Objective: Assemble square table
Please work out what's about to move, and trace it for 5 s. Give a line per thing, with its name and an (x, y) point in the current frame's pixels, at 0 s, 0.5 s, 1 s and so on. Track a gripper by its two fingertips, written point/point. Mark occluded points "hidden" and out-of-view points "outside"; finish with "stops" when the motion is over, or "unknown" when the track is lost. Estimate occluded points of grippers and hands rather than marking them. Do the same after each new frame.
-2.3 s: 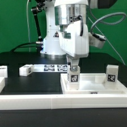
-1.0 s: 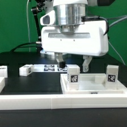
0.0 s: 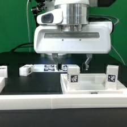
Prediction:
gripper: (60, 69)/(83, 69) (67, 69)/(77, 69) (69, 69)/(77, 70) (71, 68)/(76, 70) (73, 68)/(74, 70) (73, 68)/(77, 72) (67, 69)/(81, 73) (65, 70)/(84, 72) (63, 71)/(86, 72) (62, 71)/(85, 71) (67, 71)/(78, 71)

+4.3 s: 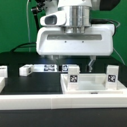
white table leg: (73, 78) (72, 78) (70, 78) (64, 77) stops
white table leg: (112, 78) (111, 78) (109, 79) (105, 80) stops
white square tabletop: (90, 86) (90, 86) (88, 86) (85, 86) stops
gripper: (62, 71)/(86, 71) (67, 71)/(78, 71) (65, 70)/(75, 71) (60, 69)/(69, 71) (56, 68)/(74, 72) (74, 64)/(89, 67) (74, 64)/(89, 68) (84, 63)/(93, 66) (88, 62)/(91, 66) (92, 65)/(90, 69) (89, 69)/(89, 74)

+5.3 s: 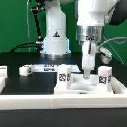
white table leg: (64, 77) (64, 77) (64, 77) (65, 78) (65, 78) (65, 80) (72, 80) (78, 80) (83, 79) (93, 76) (100, 74)
white table leg: (104, 80) (104, 80) (104, 80) (106, 80) (105, 80) (105, 79) (107, 76) (104, 73) (101, 70) (99, 67) (94, 65)
white square tabletop: (84, 86) (84, 86) (84, 86) (85, 86) (84, 86) (82, 86) (82, 85) (78, 84) (76, 83) (78, 82) (79, 80)
gripper: (86, 73)/(87, 79) (84, 77)/(85, 83) (84, 79)/(84, 81) (84, 80)/(84, 80) (83, 80)/(83, 80) (74, 79)/(75, 80) (73, 80)/(74, 80) (61, 79)/(62, 79) (57, 78)/(58, 79) (55, 78)/(56, 79) (54, 79)/(56, 80)

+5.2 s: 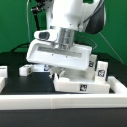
white table leg: (101, 73) (99, 70) (95, 68) (91, 67) (94, 67) (98, 68) (92, 67) (96, 68) (100, 68) (101, 68) (102, 68)
white table leg: (91, 65) (82, 63) (77, 63) (71, 63) (72, 63) (73, 64) (59, 65) (63, 67) (66, 67) (68, 67) (68, 67)
white square tabletop: (80, 80) (75, 78) (70, 76) (65, 75) (69, 78) (73, 81) (76, 81) (81, 83) (86, 84) (89, 84) (90, 84)
gripper: (54, 79)/(55, 79) (52, 79)/(54, 79) (56, 78)/(58, 78) (55, 79)/(56, 79) (64, 83)/(65, 83) (66, 84)/(66, 84) (74, 84)/(74, 84) (82, 87)/(82, 87) (86, 89)/(86, 88) (92, 89)/(92, 89) (90, 89)/(90, 89)

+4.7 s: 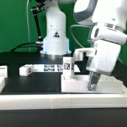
white table leg: (68, 67) (68, 67) (68, 67) (68, 69) stops
white square tabletop: (90, 84) (90, 84) (91, 84) (91, 87) stops
gripper: (93, 89)/(92, 89) (92, 89)/(91, 89) (93, 90)/(92, 89) (92, 90)/(90, 89) (84, 81)/(82, 79) (64, 57)/(68, 60) (59, 56)/(66, 59) (46, 57)/(62, 60) (44, 56)/(64, 60) (27, 54)/(48, 57) (22, 56)/(42, 59)

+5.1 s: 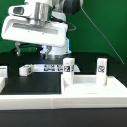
gripper: (21, 56)/(41, 59) (13, 56)/(32, 58) (2, 55)/(21, 57) (1, 56)/(19, 57) (8, 60)/(25, 61) (8, 62)/(23, 63) (12, 63)/(26, 63) (13, 65)/(28, 64) (15, 64)/(30, 64) (15, 65)/(30, 65) (15, 66)/(30, 66)

